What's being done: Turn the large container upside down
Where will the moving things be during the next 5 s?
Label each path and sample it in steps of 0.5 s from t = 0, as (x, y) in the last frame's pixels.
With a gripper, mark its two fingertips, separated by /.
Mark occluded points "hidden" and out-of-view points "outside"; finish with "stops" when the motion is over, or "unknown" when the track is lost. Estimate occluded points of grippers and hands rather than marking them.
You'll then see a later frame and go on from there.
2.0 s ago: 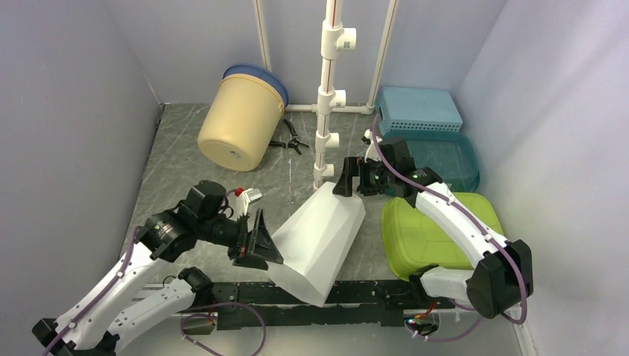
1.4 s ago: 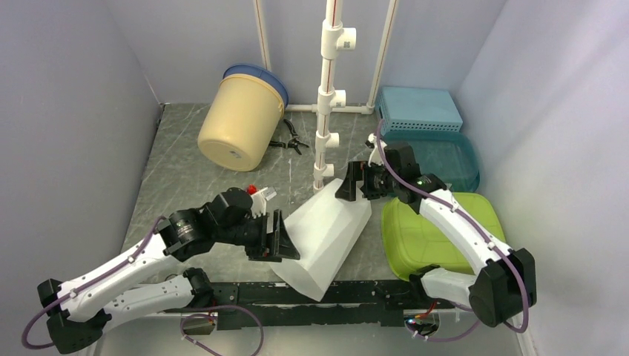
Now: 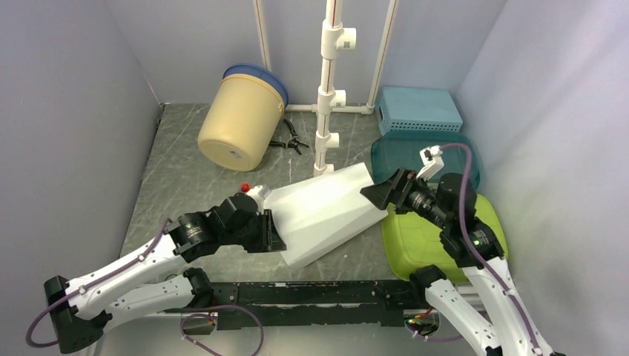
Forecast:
white octagonal container: (324, 213) (334, 216) (333, 217) (332, 217) (304, 215) (272, 213) (259, 212) (259, 213) (253, 213) (216, 212) (188, 211)
robot's left gripper: (280, 247)/(286, 247) (303, 247)/(307, 246) (291, 244)/(298, 243) (280, 238)/(293, 238) (259, 228)/(272, 229) (276, 222)/(286, 227) (295, 221)/(306, 227) (322, 223)/(338, 229) (301, 220)/(329, 225) (239, 211)/(268, 208) (254, 228)/(281, 228)
robot's right gripper: (361, 190)/(377, 192) (350, 205)/(358, 200) (318, 218)/(333, 209) (361, 199)/(391, 201) (319, 199)/(342, 203) (267, 188)/(289, 195) (323, 181)/(346, 189) (365, 195)/(389, 208) (365, 208)/(389, 221) (349, 219)/(374, 229) (346, 219)/(371, 228)

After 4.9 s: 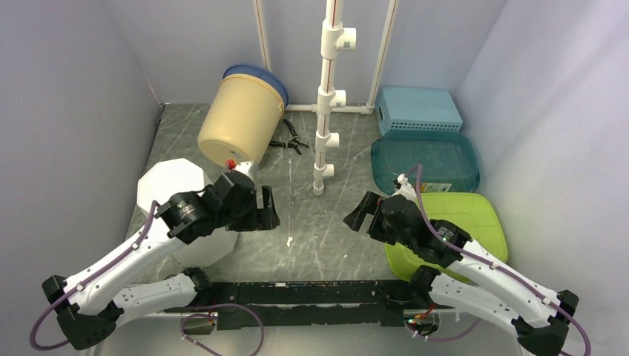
white octagonal container: (188, 211) (188, 211) (188, 211) (188, 211) (185, 206) (177, 192) (169, 178) (165, 171) (165, 170) (164, 163) (161, 147)
robot's left gripper: (252, 223)/(278, 222) (241, 258)/(273, 254) (228, 248)/(257, 237) (211, 220)/(243, 211) (228, 163)/(261, 161) (207, 151)/(241, 149) (197, 159)/(232, 157) (186, 190)/(220, 182) (171, 209)/(202, 195) (145, 206)/(172, 186) (154, 167)/(178, 154)
robot's right gripper: (346, 219)/(371, 228) (345, 219)/(370, 229) (346, 219)/(371, 229) (327, 224)/(350, 228) (275, 252)/(300, 240) (200, 249)/(226, 232) (197, 207)/(224, 202) (224, 247)/(248, 233) (264, 258)/(288, 243) (293, 247)/(318, 235) (306, 241)/(332, 230)

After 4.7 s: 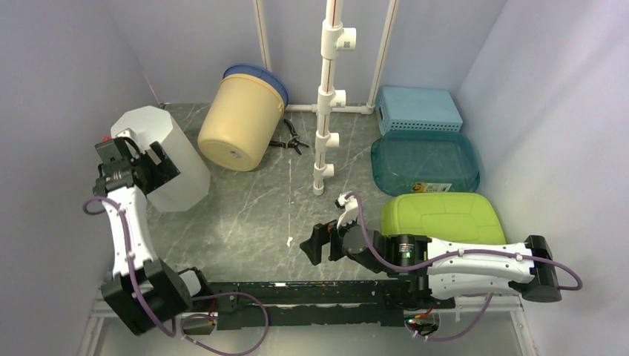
white octagonal container: (163, 159) (160, 135) (158, 114) stops
blue bucket: (247, 108) (247, 108) (247, 108) (247, 108) (247, 108) (250, 110) (251, 110) (240, 108) (232, 106) stops
robot's left gripper: (152, 187)/(177, 171) (159, 153)/(180, 142) (175, 132)/(194, 125) (184, 105)/(206, 102) (226, 84)/(249, 85) (221, 116)/(245, 122) (228, 180)/(246, 183) (220, 156)/(246, 161) (229, 97)/(255, 99) (221, 60)/(247, 61) (221, 66)/(243, 66)
robot's right gripper: (302, 243)/(327, 231) (307, 238)/(333, 228) (302, 233)/(328, 223) (300, 232)/(326, 222) (303, 231)/(330, 222) (305, 228)/(332, 219) (298, 212)/(325, 202) (318, 201)/(346, 195) (325, 207)/(352, 202) (325, 213)/(352, 209) (320, 217)/(348, 213)

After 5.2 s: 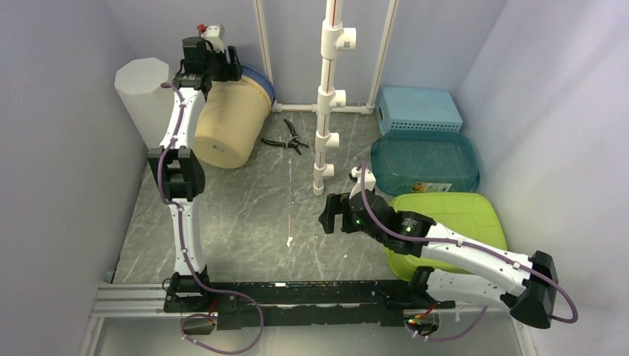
beige bucket: (232, 121) (224, 123) (218, 125) (232, 129) (236, 131) (245, 139) (254, 147) (258, 171) (259, 194) (259, 202) (249, 202)
blue bucket: (236, 107) (229, 109) (224, 112) (238, 114) (244, 117) (253, 125) (262, 132) (264, 155) (264, 177) (262, 186) (250, 184)
black pliers: (289, 140) (289, 140) (289, 140) (289, 140) (289, 140) (289, 143) (290, 146) (289, 162) (287, 179) hidden hidden
robot's left gripper: (226, 69)/(244, 70) (262, 88)/(271, 93) (261, 165)/(268, 168) (244, 86)/(267, 96) (218, 68)/(240, 66) (248, 74)/(263, 76) (269, 85)/(279, 94) (267, 110)/(272, 116) (271, 135)/(276, 141) (279, 145)/(284, 149) (270, 149)/(273, 152)
robot's right gripper: (321, 217)/(348, 212) (327, 210)/(355, 205) (335, 198)/(364, 195) (336, 199)/(364, 195) (332, 205)/(359, 201) (337, 200)/(365, 197) (340, 195)/(368, 193) (338, 198)/(365, 194) (323, 208)/(345, 194) stops

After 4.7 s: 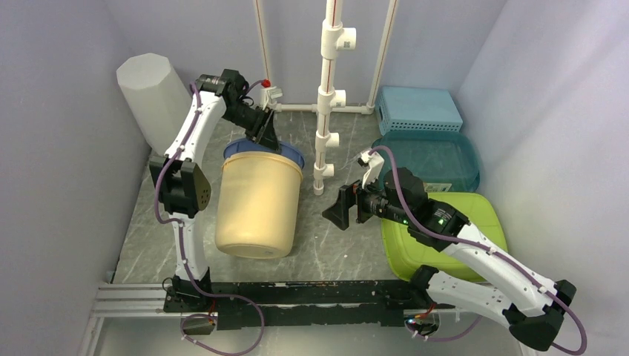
beige bucket: (258, 204) (245, 202) (231, 200) (238, 188) (249, 182) (253, 183) (257, 184) (258, 166) (265, 177) (276, 198) (287, 219)
blue bucket: (260, 187) (245, 182) (230, 178) (235, 167) (245, 161) (247, 163) (249, 165) (250, 148) (259, 158) (272, 178) (284, 197)
black pliers: hidden hidden (278, 189) (280, 188) (285, 185) (291, 181) (296, 177) (301, 167) stops
robot's left gripper: (278, 150)/(281, 152) (260, 151)/(260, 151) (238, 172)/(238, 172) (287, 177)/(288, 177) (287, 162)/(288, 162) (284, 191)/(285, 191) (296, 173)/(297, 173) (296, 142)/(297, 142) (284, 164)/(284, 164) (296, 204)/(297, 204) (316, 225)/(316, 225)
robot's right gripper: (324, 212)/(345, 198) (325, 213)/(347, 200) (322, 222)/(344, 214) (328, 218)/(350, 212) (334, 218)/(356, 212) (334, 217)/(357, 212) (335, 216)/(358, 211) (338, 217)/(362, 212) (336, 211)/(359, 207) (329, 195)/(350, 193) (324, 190)/(346, 192)

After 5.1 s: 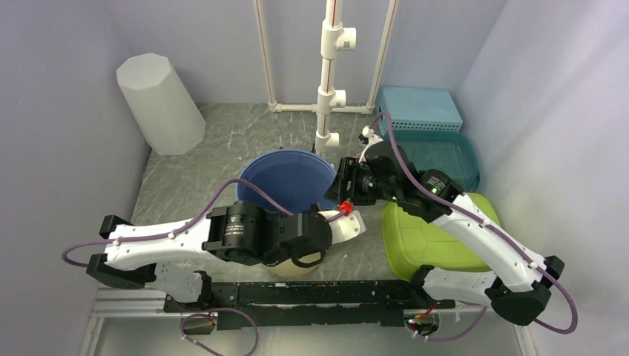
beige bucket: (290, 225) (298, 225) (305, 224) (312, 225) (319, 226) (327, 227) (326, 227) (325, 227) (328, 226) (330, 225) (336, 220)
blue bucket: (288, 203) (297, 205) (306, 208) (313, 210) (321, 212) (329, 214) (328, 214) (326, 215) (337, 209) (342, 206) (346, 203)
robot's left gripper: (316, 226)/(316, 226) (315, 218)/(325, 239) (264, 181)/(292, 200) (254, 179)/(281, 188) (267, 191)/(286, 197) (287, 194)/(287, 194) (289, 192)/(289, 192) (282, 189)/(295, 194) (253, 187)/(276, 194) (272, 214)/(291, 218) (284, 214)/(299, 216)
robot's right gripper: (326, 195)/(344, 196) (334, 191)/(335, 191) (350, 195)/(351, 195) (358, 199)/(359, 199) (367, 200)/(368, 200) (374, 201)/(376, 201) (365, 206)/(375, 204) (371, 202)/(372, 202) (380, 202)/(382, 202) (385, 205)/(386, 205) (386, 204)/(387, 204)

